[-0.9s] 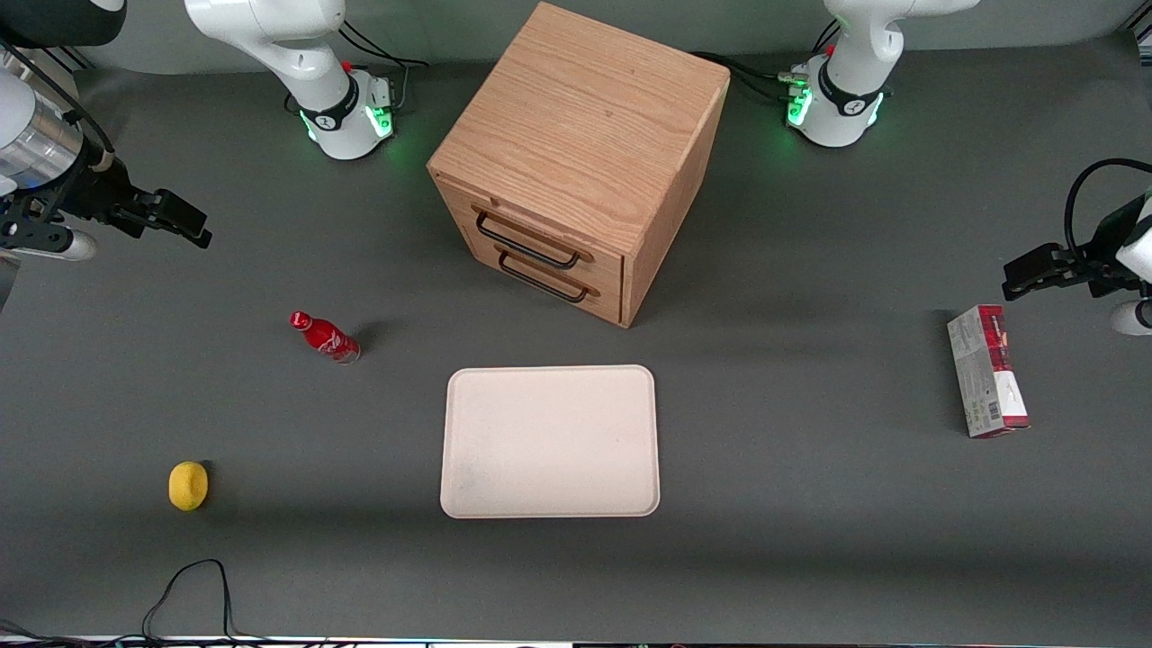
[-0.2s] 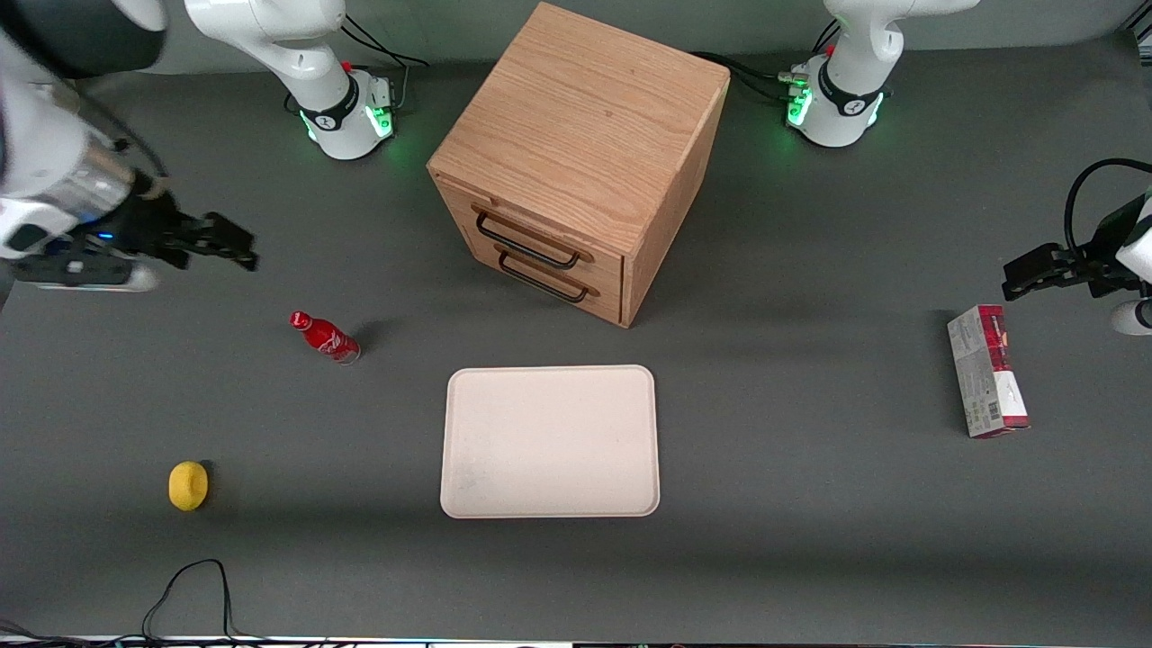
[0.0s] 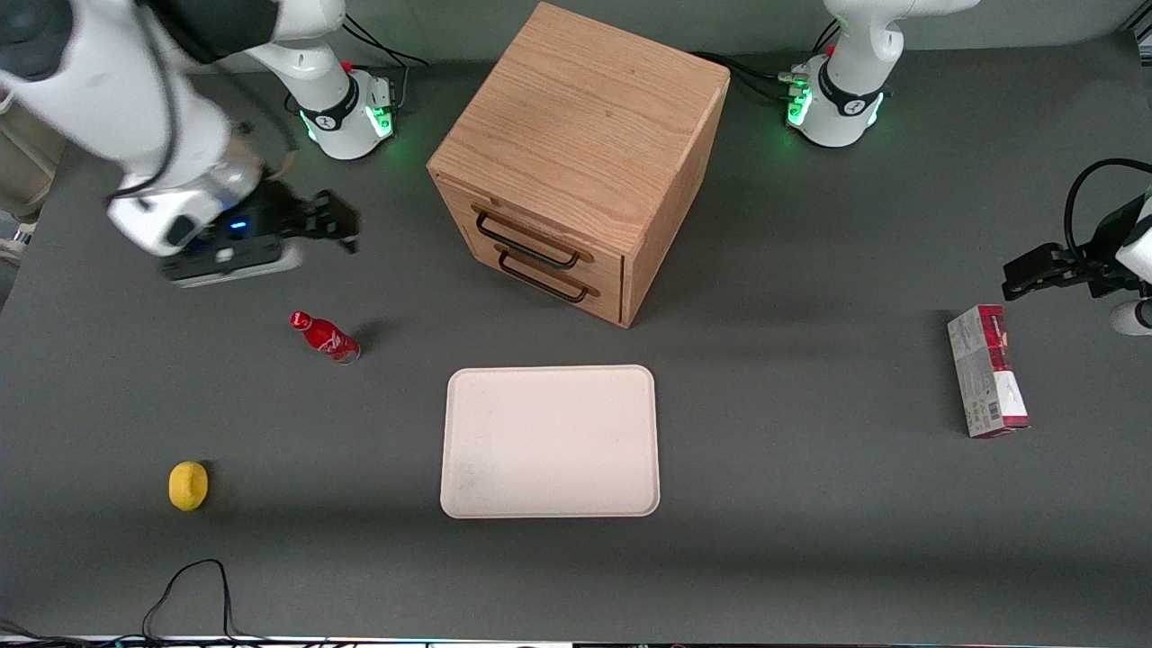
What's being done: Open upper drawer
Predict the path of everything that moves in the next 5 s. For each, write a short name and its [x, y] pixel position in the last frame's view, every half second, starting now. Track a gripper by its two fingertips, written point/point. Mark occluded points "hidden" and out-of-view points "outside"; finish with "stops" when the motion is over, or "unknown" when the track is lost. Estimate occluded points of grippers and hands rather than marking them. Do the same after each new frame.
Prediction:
wooden upper drawer with black handle: [565, 176] [565, 176] [565, 176] [565, 176] [565, 176] [563, 181] [547, 211] [527, 246] [506, 282] [498, 297] [497, 299]
gripper: [288, 260]/[354, 246] [402, 235]/[456, 190] [445, 241]/[488, 191] [472, 271]/[507, 224] [485, 280]/[520, 235] [489, 291]/[522, 247] [471, 320]/[506, 277] [438, 367]/[477, 323] [402, 400]/[444, 359] [377, 412]/[422, 372] [201, 343]/[263, 318]

